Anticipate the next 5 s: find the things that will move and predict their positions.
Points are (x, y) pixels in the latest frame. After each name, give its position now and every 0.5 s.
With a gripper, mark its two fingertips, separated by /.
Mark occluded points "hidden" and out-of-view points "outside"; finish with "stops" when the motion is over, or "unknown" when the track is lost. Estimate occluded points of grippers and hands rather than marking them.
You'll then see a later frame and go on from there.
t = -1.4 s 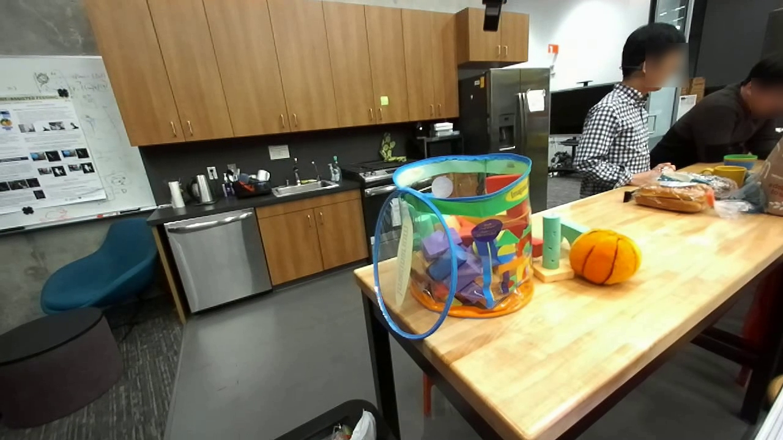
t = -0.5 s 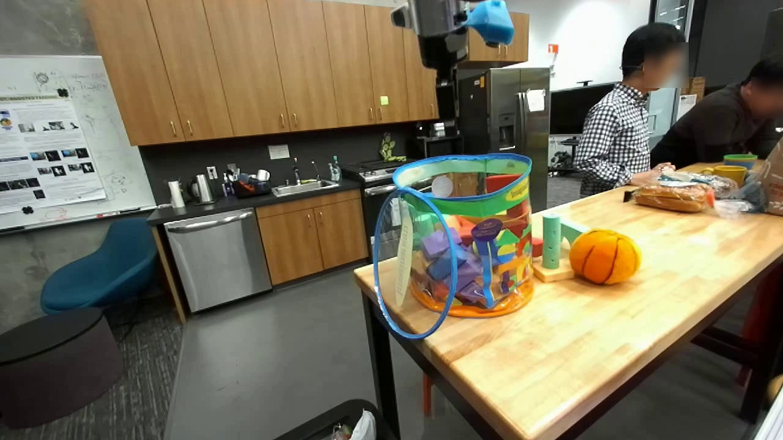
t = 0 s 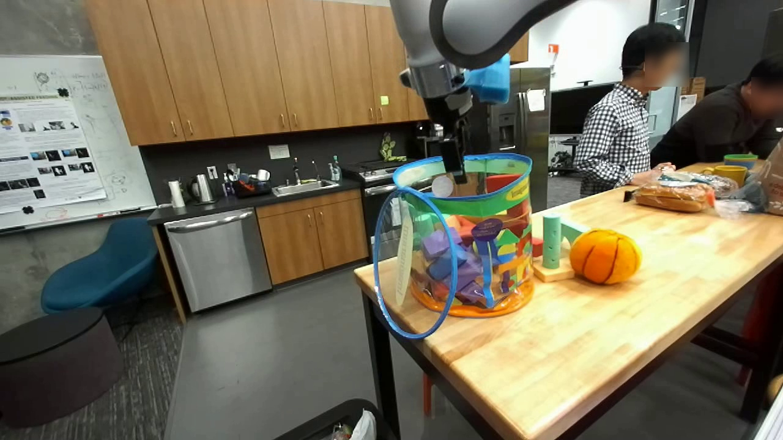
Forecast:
gripper: (466, 155)/(462, 182) (502, 152)/(490, 180) (517, 141)/(504, 169) (516, 142)/(504, 170) (508, 146)/(494, 174) (509, 158)/(495, 185) (510, 162)/(496, 190) (505, 163)/(491, 191) (503, 169)/(490, 196) (515, 177)/(507, 192) (516, 177)/(509, 191)

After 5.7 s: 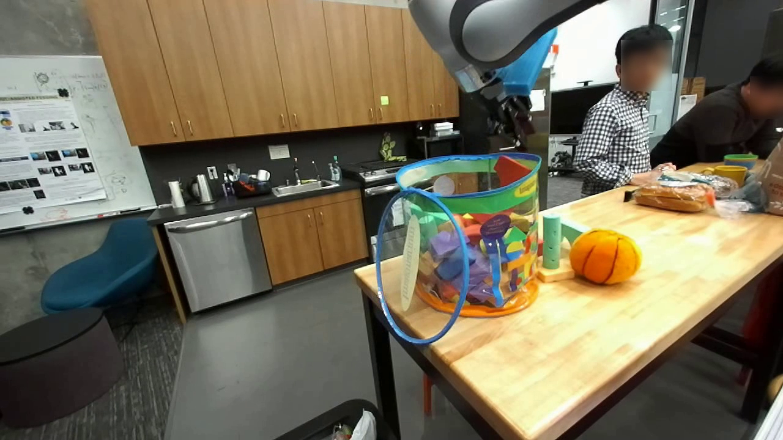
gripper: (531, 135)/(524, 151) (538, 107)/(529, 129) (538, 104)/(527, 130) (531, 105)/(516, 139) (517, 119)/(500, 152) (512, 133)/(495, 166) (515, 139)/(496, 171) (519, 146)/(500, 179) (518, 146)/(498, 179) (513, 147)/(493, 181) (515, 152)/(490, 184)

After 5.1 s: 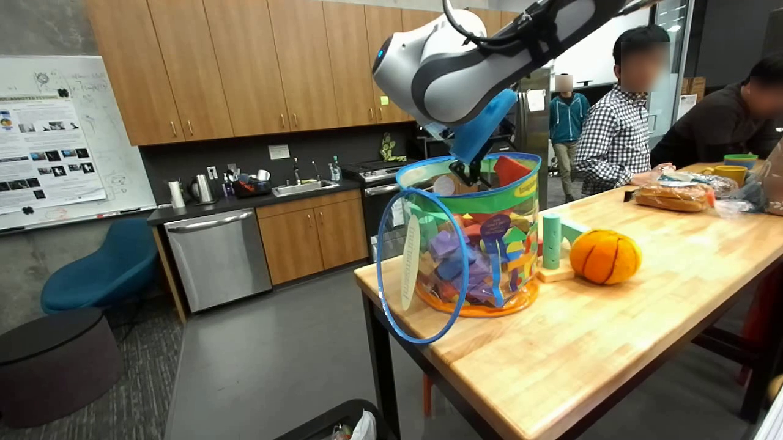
red arch-shaped foam block: (505, 191) (505, 191) (505, 191) (507, 189) (508, 187) (509, 185) (516, 172) (541, 128) (568, 98) (595, 98) (620, 105)
gripper: (515, 152)/(490, 185) (520, 154)/(492, 185) (523, 154)/(493, 183) (526, 154)/(496, 182) (532, 155)/(510, 176) (531, 158)/(517, 171) (535, 151)/(521, 166) (564, 91)/(548, 109) (593, 58)/(574, 77) (630, 63)/(610, 81) (652, 73)/(633, 90)

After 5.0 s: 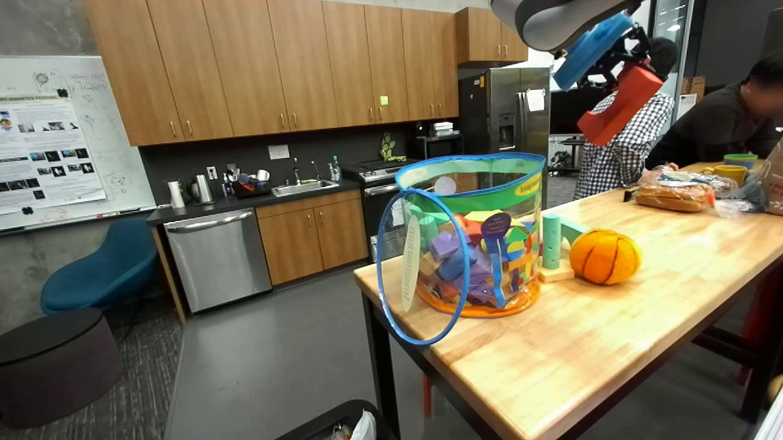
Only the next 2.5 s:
red arch-shaped foam block: (620, 105) (626, 103) (618, 108) (609, 118) (600, 123) (609, 180)
gripper: (652, 73)/(633, 90) (656, 72)/(638, 87) (645, 79)/(628, 93) (630, 95)/(615, 108) (620, 98)/(605, 111) (614, 98)/(598, 115)

